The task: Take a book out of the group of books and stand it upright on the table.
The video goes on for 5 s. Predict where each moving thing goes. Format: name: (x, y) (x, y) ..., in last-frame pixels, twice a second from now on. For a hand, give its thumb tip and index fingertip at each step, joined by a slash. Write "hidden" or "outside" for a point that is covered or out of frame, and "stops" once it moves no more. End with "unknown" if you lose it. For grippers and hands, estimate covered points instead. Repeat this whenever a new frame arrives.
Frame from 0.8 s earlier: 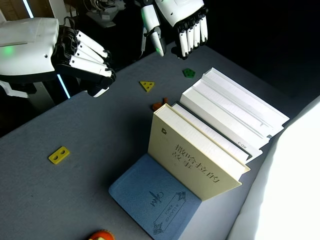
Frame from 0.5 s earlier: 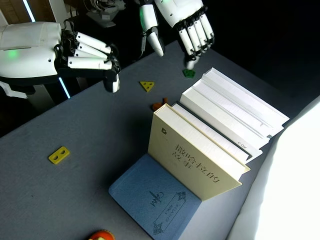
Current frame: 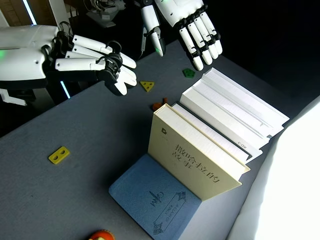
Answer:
black hardcover book: (200, 147) (200, 147) (200, 147) (200, 147) (200, 147) (200, 147) (200, 147) (200, 147) (200, 147) (199, 146) (194, 140)
left robot hand: (86, 62)/(135, 65) (75, 55)/(151, 40) (86, 68)/(160, 63) (106, 78)/(171, 82) (136, 84)/(186, 95) (146, 89)/(195, 101) (141, 87)/(189, 99) (135, 84)/(184, 96) (141, 87)/(189, 100) (140, 86)/(188, 99) (127, 79)/(174, 91)

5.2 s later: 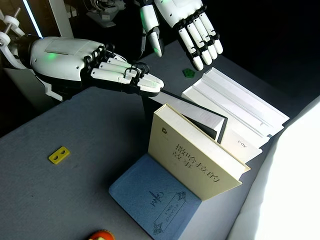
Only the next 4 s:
black hardcover book: (187, 134) (179, 129) (176, 131) (176, 138) (174, 144) stops
left robot hand: (119, 75)/(163, 84) (112, 70)/(153, 79) (110, 75)/(146, 86) (110, 87)/(141, 101) (108, 93)/(132, 110) (95, 88)/(119, 107) (90, 88)/(111, 106) (90, 90)/(104, 109) (90, 92)/(103, 111)
right robot hand: (160, 56)/(200, 70) (160, 56)/(200, 70) (160, 56)/(200, 70) (160, 56)/(200, 70) (160, 56)/(201, 70) (161, 56)/(200, 70) (161, 56)/(193, 69) (164, 55)/(178, 59) (166, 55)/(177, 53)

